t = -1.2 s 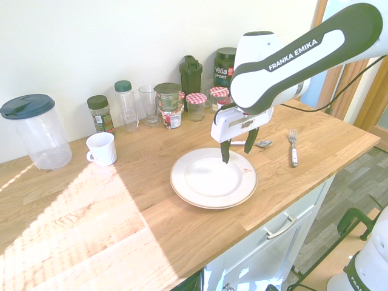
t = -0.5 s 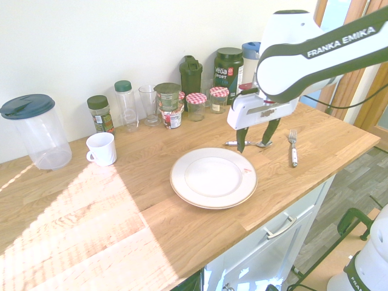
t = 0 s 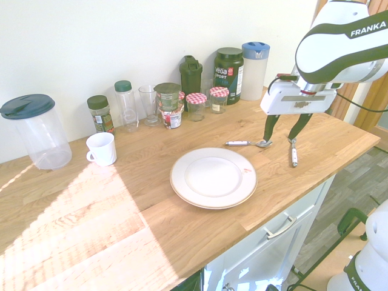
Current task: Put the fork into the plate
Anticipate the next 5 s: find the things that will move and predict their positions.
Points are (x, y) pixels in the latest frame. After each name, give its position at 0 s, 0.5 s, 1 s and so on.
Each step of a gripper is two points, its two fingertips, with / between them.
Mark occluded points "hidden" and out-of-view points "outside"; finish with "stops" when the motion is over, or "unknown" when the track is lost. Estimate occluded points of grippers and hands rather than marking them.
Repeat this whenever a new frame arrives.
metal fork with white handle: (293, 148) (293, 148) (293, 148) (293, 148) (292, 148) (288, 147) (285, 142) (278, 129) (243, 143) (225, 163) (223, 169)
gripper: (292, 136)/(269, 138) (313, 142)/(291, 141) (309, 156)/(287, 156) (308, 156)/(287, 157) (305, 157)/(291, 159) (297, 158)/(294, 159) (295, 155)/(293, 155) (291, 136)/(288, 136) (246, 158)/(243, 159) (237, 175)/(234, 177) (237, 179)/(235, 180)

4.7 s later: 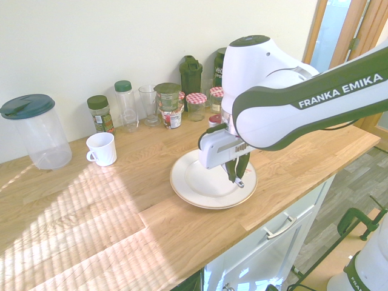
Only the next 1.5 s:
metal fork with white handle: (225, 165) (222, 171) (219, 177) (217, 181)
gripper: (238, 176)/(235, 177) (236, 183)/(233, 184) (233, 188)/(231, 189) (232, 189)/(230, 190)

